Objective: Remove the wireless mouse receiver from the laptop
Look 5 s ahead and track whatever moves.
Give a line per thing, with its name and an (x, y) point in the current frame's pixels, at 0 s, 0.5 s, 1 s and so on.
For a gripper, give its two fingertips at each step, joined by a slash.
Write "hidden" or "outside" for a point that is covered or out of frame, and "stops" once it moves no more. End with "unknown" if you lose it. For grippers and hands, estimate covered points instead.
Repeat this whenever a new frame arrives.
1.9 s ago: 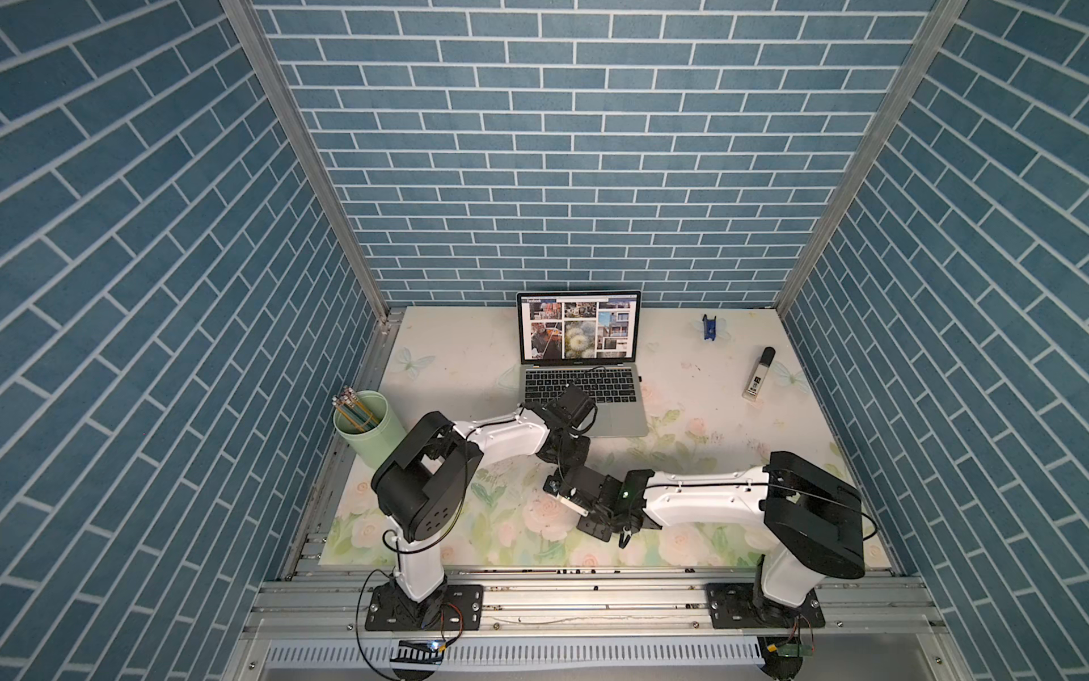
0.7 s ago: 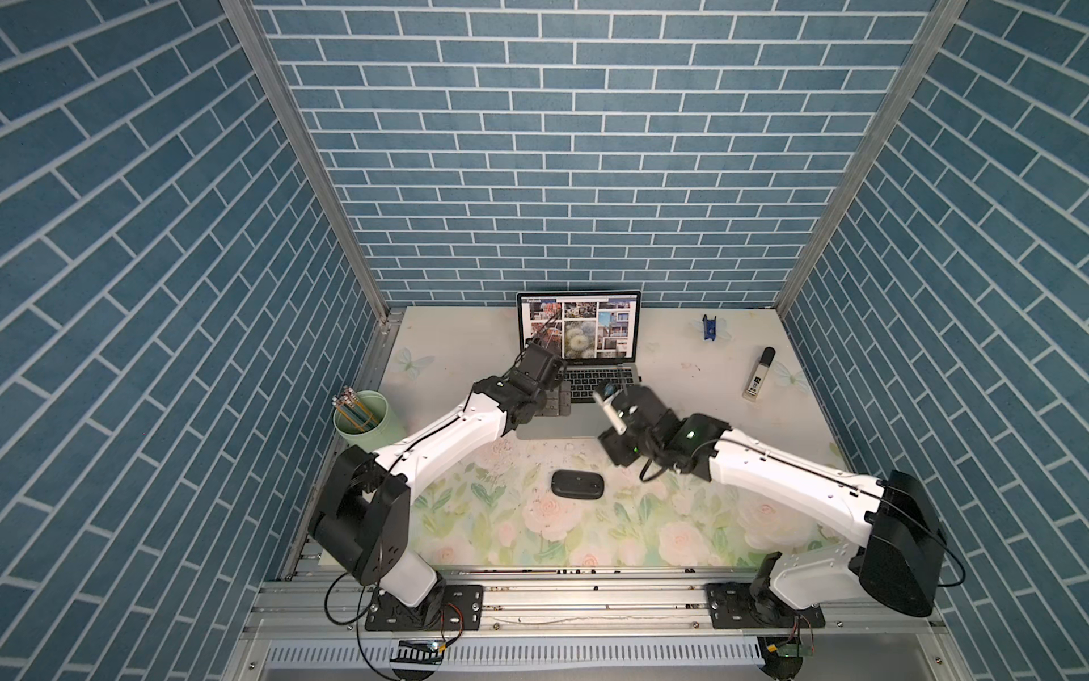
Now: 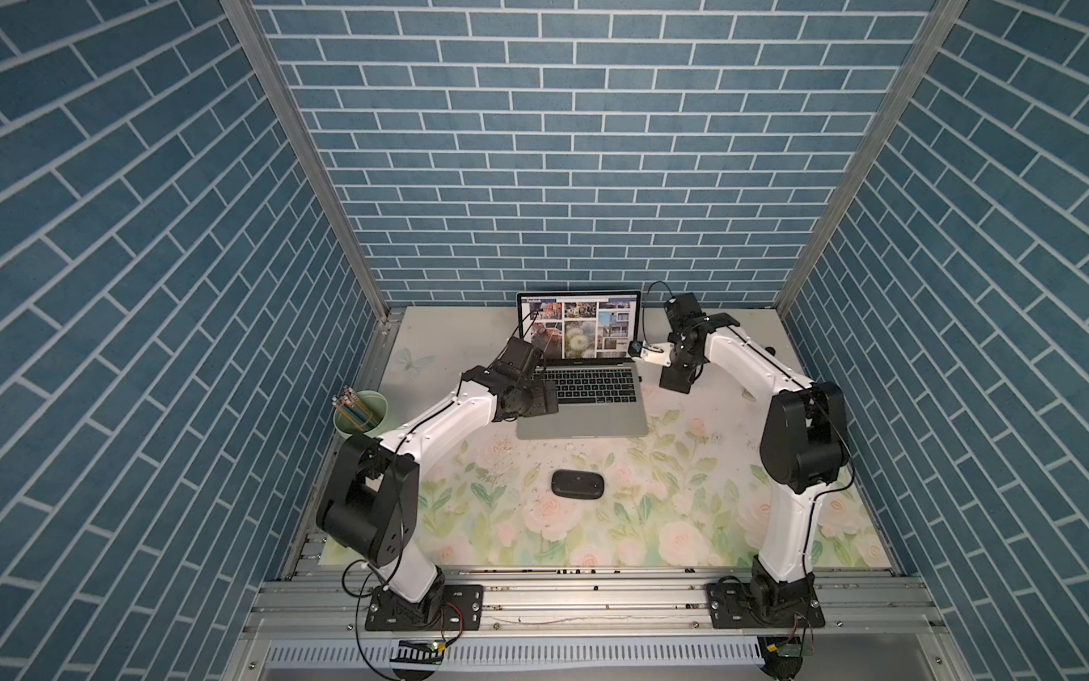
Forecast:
robot's left gripper: (511, 407)/(552, 401) (514, 418)/(554, 412) (506, 425)/(545, 423) stops
robot's right gripper: (668, 388)/(673, 355) (648, 398)/(645, 370) (645, 392)/(642, 365) (645, 391)/(643, 367) (646, 391)/(643, 371) (646, 391)/(642, 373) stops

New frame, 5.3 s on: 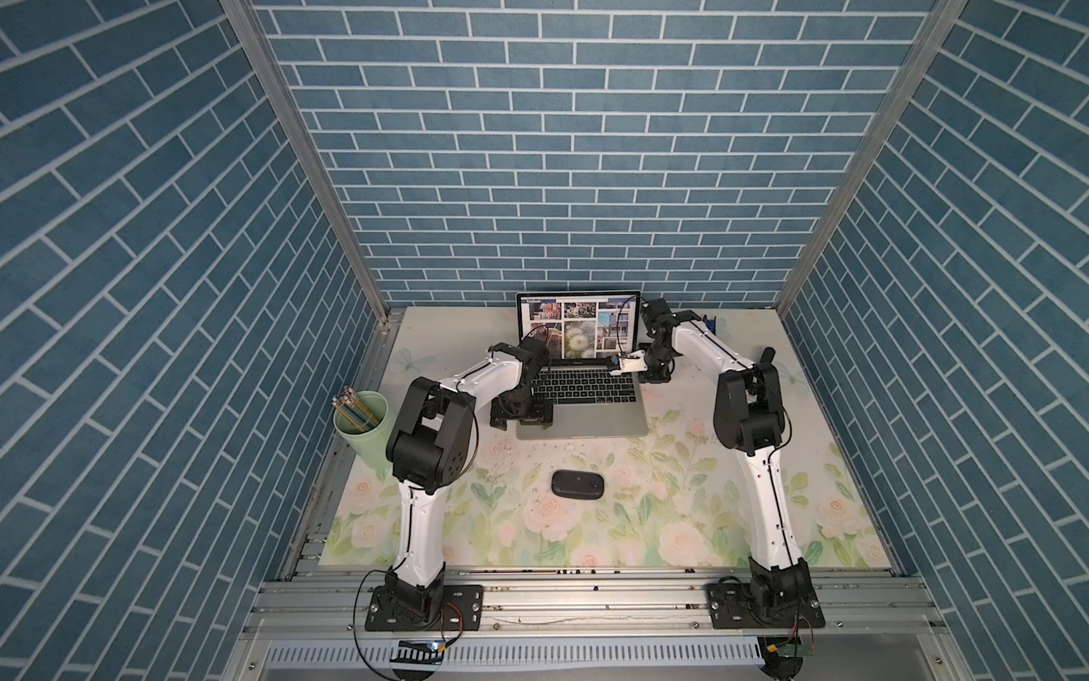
robot's left gripper: (507, 429)/(544, 428) (507, 429)/(544, 428) (507, 429)/(544, 428) (504, 386)/(545, 385) (486, 395)/(530, 392) (486, 410)/(528, 407) (479, 395)/(523, 399) (481, 401)/(525, 405) stops
robot's right gripper: (641, 383)/(640, 379) (645, 383)/(644, 379) (672, 379)/(671, 375) (681, 399)/(681, 394) (641, 440)/(641, 434) (609, 482)/(609, 475) stops

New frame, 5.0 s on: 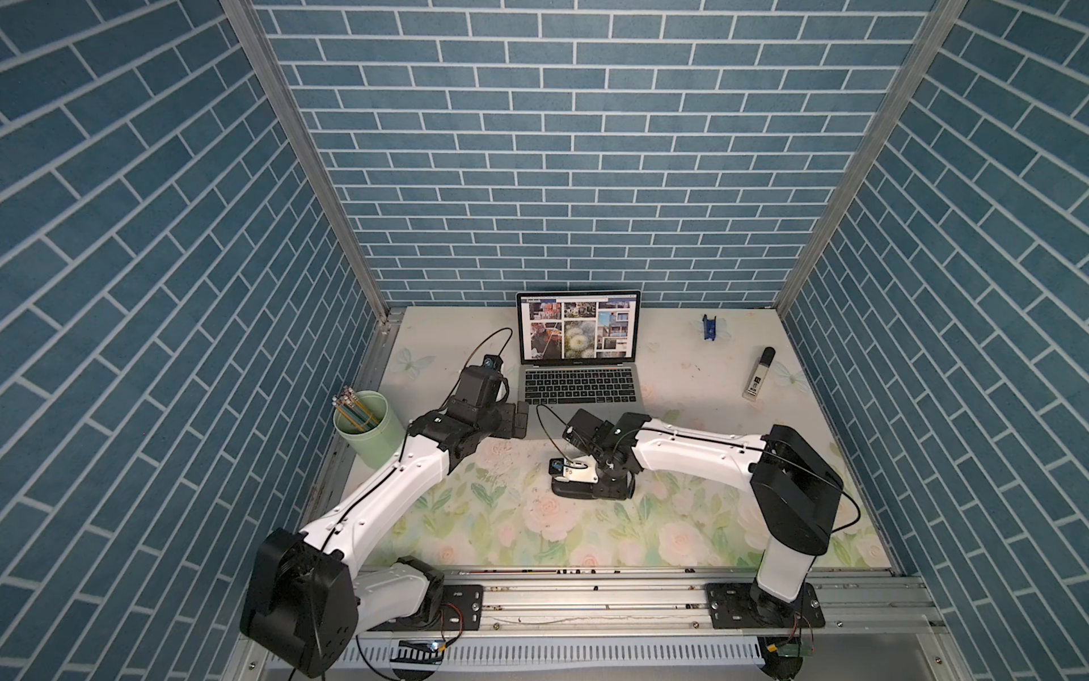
robot's left gripper: (481, 407)/(524, 412) (482, 408)/(525, 413) (483, 408)/(526, 413) (483, 408)/(526, 413) (483, 408)/(526, 413) (483, 408)/(526, 413) (483, 408)/(526, 414) (483, 408)/(526, 414) (484, 408)/(526, 414) (485, 409)/(527, 415) (519, 356)/(558, 369)
robot's right gripper: (604, 486)/(604, 479) (600, 484)/(600, 478) (602, 483)/(602, 476) (602, 483)/(602, 477) (601, 485)/(601, 479) (600, 487)/(600, 481) (603, 490)/(603, 481) (603, 491)/(603, 481) (598, 488)/(599, 475) (602, 490)/(603, 469) (616, 420)/(652, 379)

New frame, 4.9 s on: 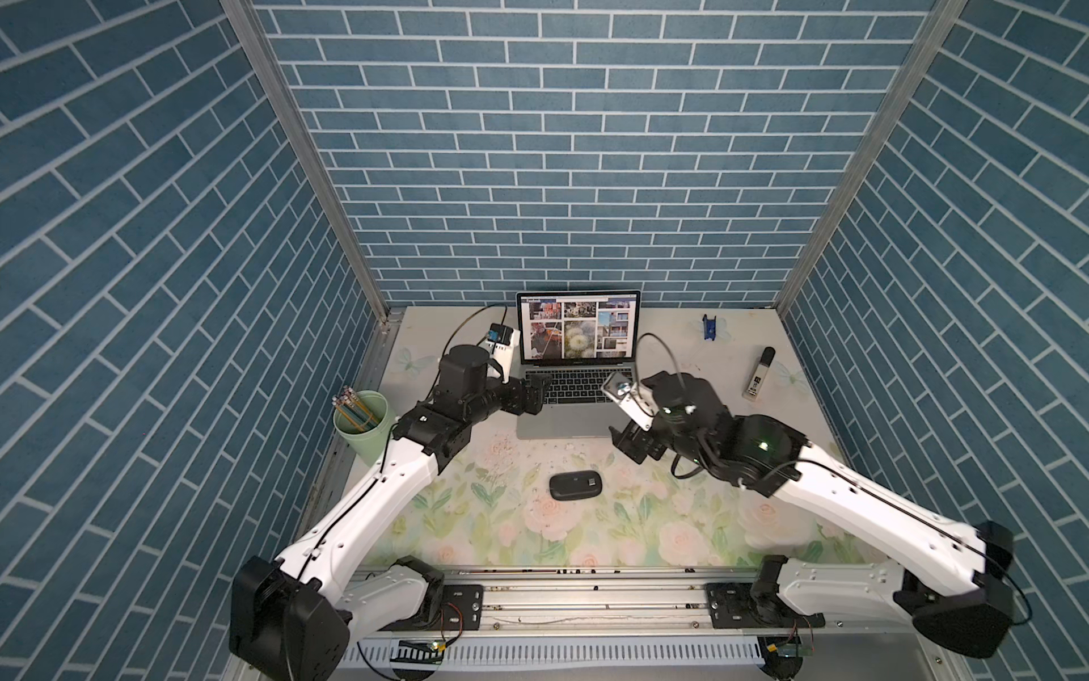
robot's left gripper: (510, 368)/(551, 378) (552, 359)/(583, 405) (570, 460)/(568, 511) (570, 476)/(567, 525) (566, 464)/(566, 510) (566, 471)/(566, 516) (569, 471)/(569, 512) (570, 472)/(570, 506) stops
robot's right gripper: (612, 427)/(643, 383) (621, 425)/(662, 398) (651, 428)/(696, 418) (650, 444)/(693, 433) (644, 446)/(685, 436) (639, 448)/(678, 437) (637, 450)/(676, 438) (637, 449)/(675, 437) (637, 449)/(672, 437) (640, 477)/(654, 475) (614, 477)/(624, 477)

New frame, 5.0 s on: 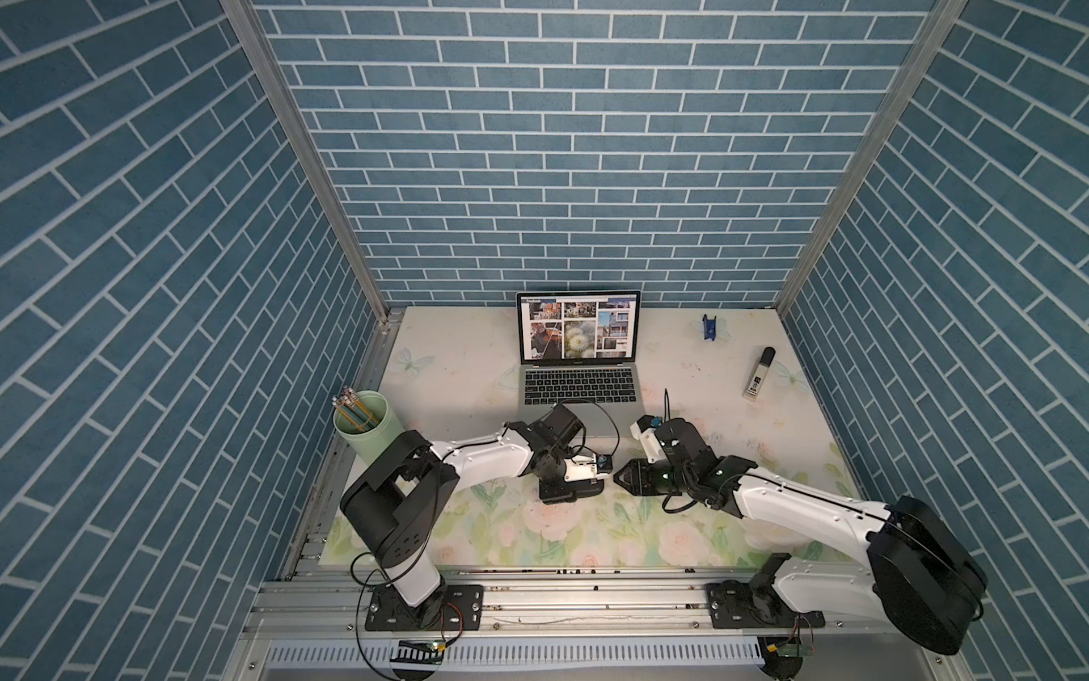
robot's right gripper: (615, 478)/(625, 478) (603, 476)/(611, 476) (599, 478)/(607, 478) stops

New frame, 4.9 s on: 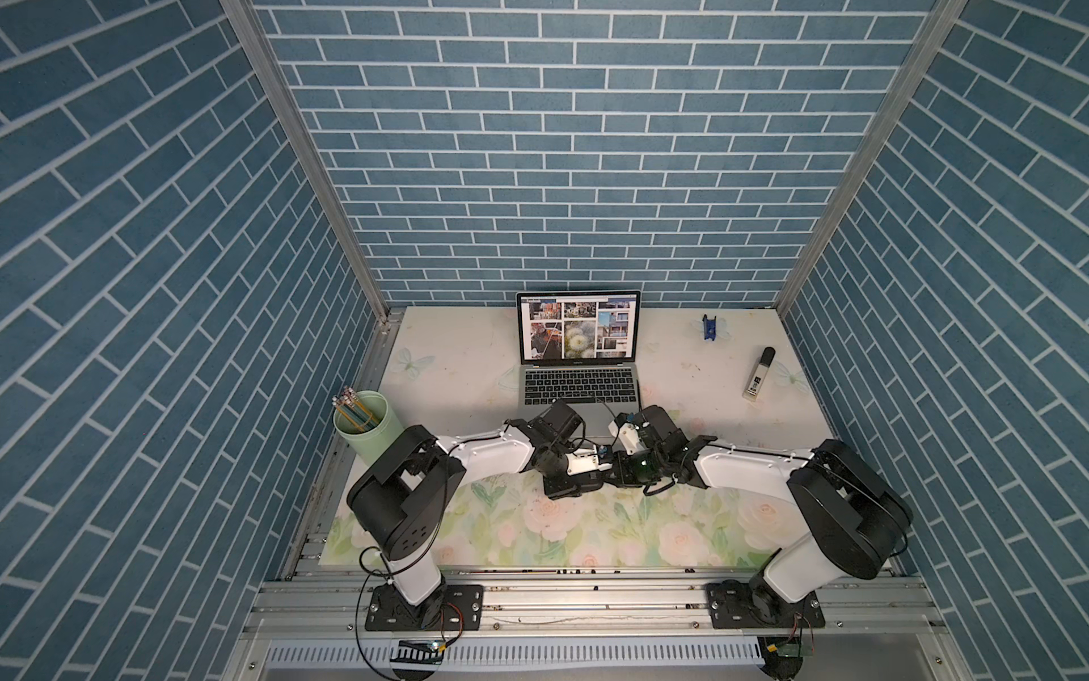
robot's right gripper: (600, 478)/(603, 478) (593, 476)/(593, 476) (589, 473)/(590, 473) (586, 470)/(587, 470) (597, 459)/(598, 459) (603, 457)/(604, 457) (599, 475)/(600, 475) (599, 473)/(600, 473) (602, 471)/(602, 471) (605, 468)/(606, 468) (640, 438)/(643, 438)

